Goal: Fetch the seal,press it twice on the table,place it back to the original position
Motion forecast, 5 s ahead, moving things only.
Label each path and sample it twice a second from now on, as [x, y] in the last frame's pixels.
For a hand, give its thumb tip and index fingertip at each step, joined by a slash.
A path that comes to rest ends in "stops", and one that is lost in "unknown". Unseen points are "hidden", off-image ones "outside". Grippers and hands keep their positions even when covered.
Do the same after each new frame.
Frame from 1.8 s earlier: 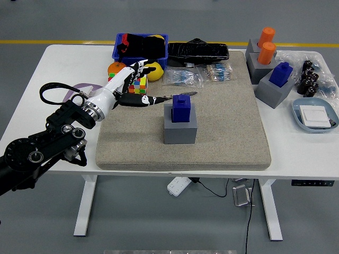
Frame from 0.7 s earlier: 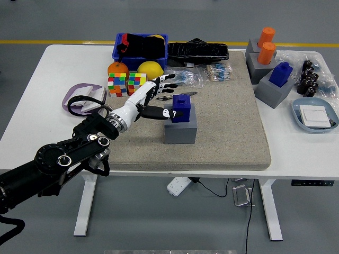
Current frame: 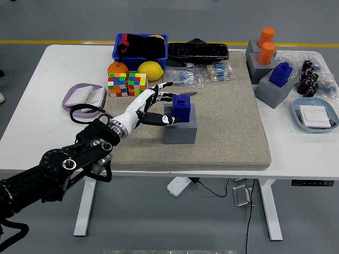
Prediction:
blue square seal: [181, 109] [181, 109] [181, 109] [181, 109] [181, 109] [181, 109] [182, 108] [181, 107] [180, 101] [158, 83] [126, 88]
black and white robot hand: [181, 120]/[172, 84] [183, 122]/[174, 85] [185, 121]/[175, 84] [186, 120]/[175, 84] [186, 118]/[176, 85] [184, 116]/[175, 84] [182, 113]/[174, 83] [182, 112]/[173, 81] [182, 104]/[171, 74] [160, 86]/[146, 56] [129, 90]/[113, 64]

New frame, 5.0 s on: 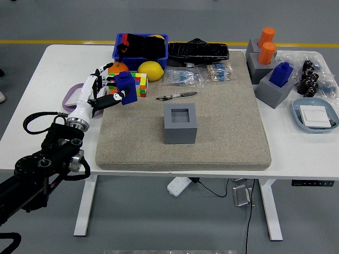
blue square seal: [126, 88] [123, 101] [121, 113] [118, 117] [118, 120] [120, 119] [136, 101] [166, 93] [183, 101] [184, 106] [183, 107]
black and white robot hand: [129, 90]/[113, 64] [126, 103]/[111, 78] [123, 114]/[109, 91] [121, 119]/[107, 96] [121, 123]/[106, 101] [122, 122]/[109, 100] [138, 105]/[125, 79] [167, 98]/[160, 68] [184, 107]/[181, 76] [185, 111]/[183, 82] [184, 112]/[182, 83]

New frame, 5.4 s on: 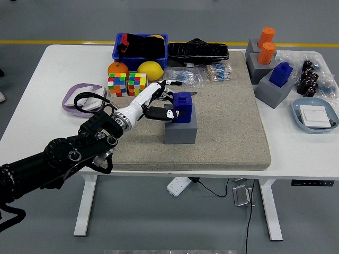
black and white robot hand: [184, 112]/[182, 84] [185, 114]/[184, 84] [185, 112]/[184, 82] [183, 115]/[183, 85] [181, 112]/[183, 82] [178, 111]/[182, 81] [181, 116]/[187, 86] [182, 112]/[189, 83] [180, 110]/[189, 82] [178, 114]/[190, 86] [180, 115]/[191, 86]

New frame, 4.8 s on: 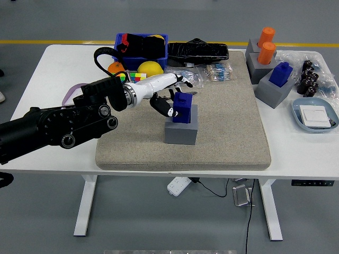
black and white robot hand: [180, 115]/[192, 86] [180, 115]/[191, 86] [179, 114]/[190, 87] [180, 116]/[190, 88] [179, 116]/[190, 86] [179, 116]/[187, 83] [179, 92]/[175, 66] [136, 37]/[129, 32] [74, 27]/[59, 18] [58, 28]/[43, 21] [48, 24]/[32, 19]

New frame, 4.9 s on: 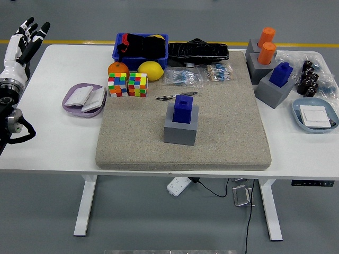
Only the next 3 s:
black and white robot hand: [49, 24]/[33, 19] [44, 24]/[29, 20] [43, 27]/[29, 24] [47, 32]/[33, 29] [49, 33]/[36, 29] [51, 32]/[38, 29] [51, 32]/[40, 29]

